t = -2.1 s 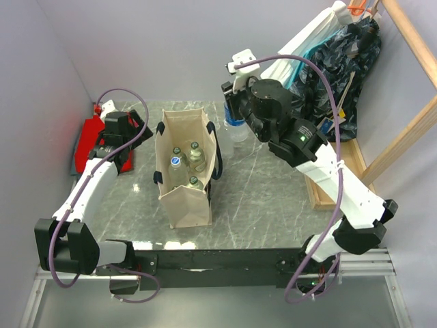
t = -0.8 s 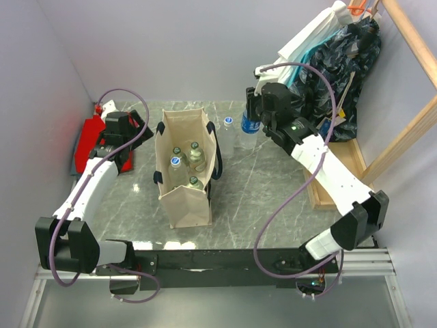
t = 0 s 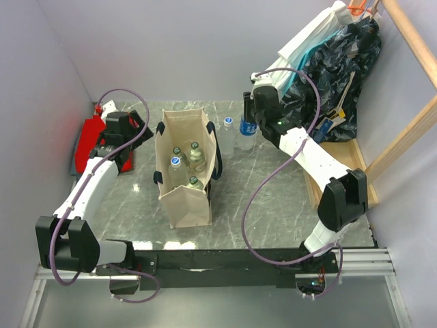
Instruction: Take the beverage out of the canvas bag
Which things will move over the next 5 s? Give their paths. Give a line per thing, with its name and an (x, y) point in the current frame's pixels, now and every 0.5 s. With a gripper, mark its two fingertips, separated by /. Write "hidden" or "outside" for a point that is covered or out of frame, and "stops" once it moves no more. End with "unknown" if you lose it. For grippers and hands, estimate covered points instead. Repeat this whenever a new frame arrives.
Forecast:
robot's left gripper: (128, 142)/(147, 130) (128, 143)/(147, 130) (128, 143)/(147, 130) (128, 143)/(147, 130) (128, 143)/(147, 130) (126, 140)/(145, 127) (124, 138)/(144, 125) (122, 129)/(142, 116) (122, 138)/(142, 126) stops
robot's right gripper: (246, 110)/(255, 109) (244, 116)/(252, 115) (242, 119)/(250, 118) (241, 119)/(250, 118) (239, 112)/(254, 110) (239, 103)/(257, 101) (212, 103)/(228, 96) (194, 119)/(208, 110) (189, 136)/(201, 127) (185, 147)/(196, 138) (184, 145)/(194, 137)

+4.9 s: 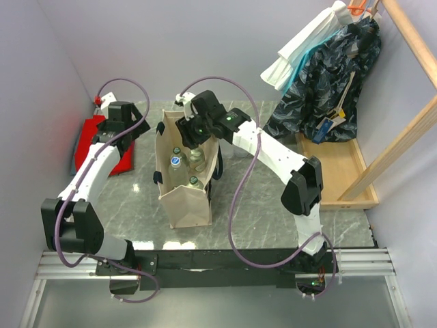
robot's right gripper: (183, 145)/(193, 137) (184, 147)/(195, 139) (188, 147)/(200, 140) (189, 147)/(200, 141) (189, 148)/(199, 143) (190, 151)/(199, 146) (191, 147)/(197, 144) (191, 148)/(198, 144) (192, 153)/(198, 148) (192, 151)/(198, 146) (192, 142)/(198, 137)

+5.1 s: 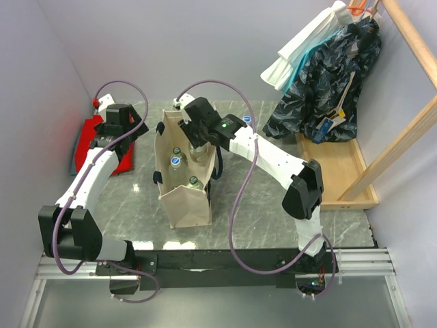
green-capped glass bottle: (198, 150) (198, 146) (197, 142) (198, 139) (198, 137) (203, 130) (213, 125) (224, 126) (235, 131) (239, 137) (239, 142)
robot's right gripper: (191, 140)/(197, 135) (191, 136)/(198, 131) (190, 133)/(197, 127) (187, 133)/(194, 127) (190, 127)/(197, 121) (196, 116)/(204, 110) (206, 111)/(214, 105) (216, 109)/(225, 104) (229, 114)/(238, 110) (232, 121)/(241, 118) (232, 124)/(240, 121)

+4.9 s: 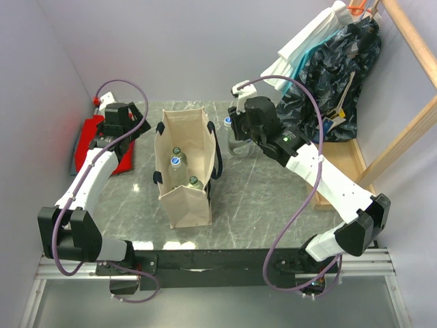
green-capped glass bottle: (239, 141) (236, 146) (233, 149) (231, 152) stops
robot's right gripper: (232, 124)/(240, 121) (230, 131)/(238, 128) (228, 135)/(235, 133) (226, 140)/(234, 137) (225, 143)/(232, 140) stops

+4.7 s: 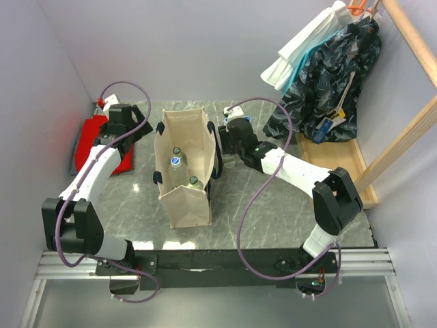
robot's right gripper: (222, 143)/(233, 140) (222, 142)/(235, 138) (223, 132)/(238, 128) (222, 122)/(239, 117) (213, 118)/(231, 111) (207, 122)/(225, 113) (198, 127)/(214, 117) (196, 131)/(212, 120) (194, 135)/(209, 125) (186, 139)/(199, 128) (182, 147)/(195, 135)

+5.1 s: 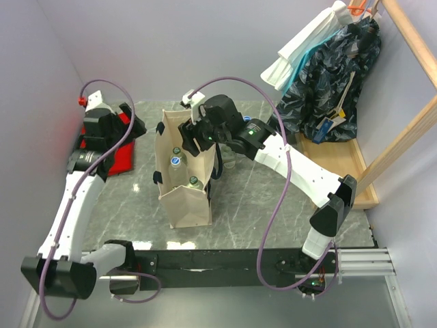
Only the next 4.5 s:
robot's left gripper: (121, 134)/(142, 122) (140, 152)/(160, 146) (141, 162)/(160, 156) (140, 167)/(155, 161) (142, 168)/(158, 161) stops
robot's right gripper: (182, 147)/(195, 135) (183, 150)/(196, 138) (183, 151)/(196, 140) (181, 154)/(193, 142) (177, 168)/(187, 156) (169, 164)/(179, 151) (169, 168)/(179, 156) (169, 172)/(179, 160) (171, 168)/(176, 161) (171, 166)/(176, 160)

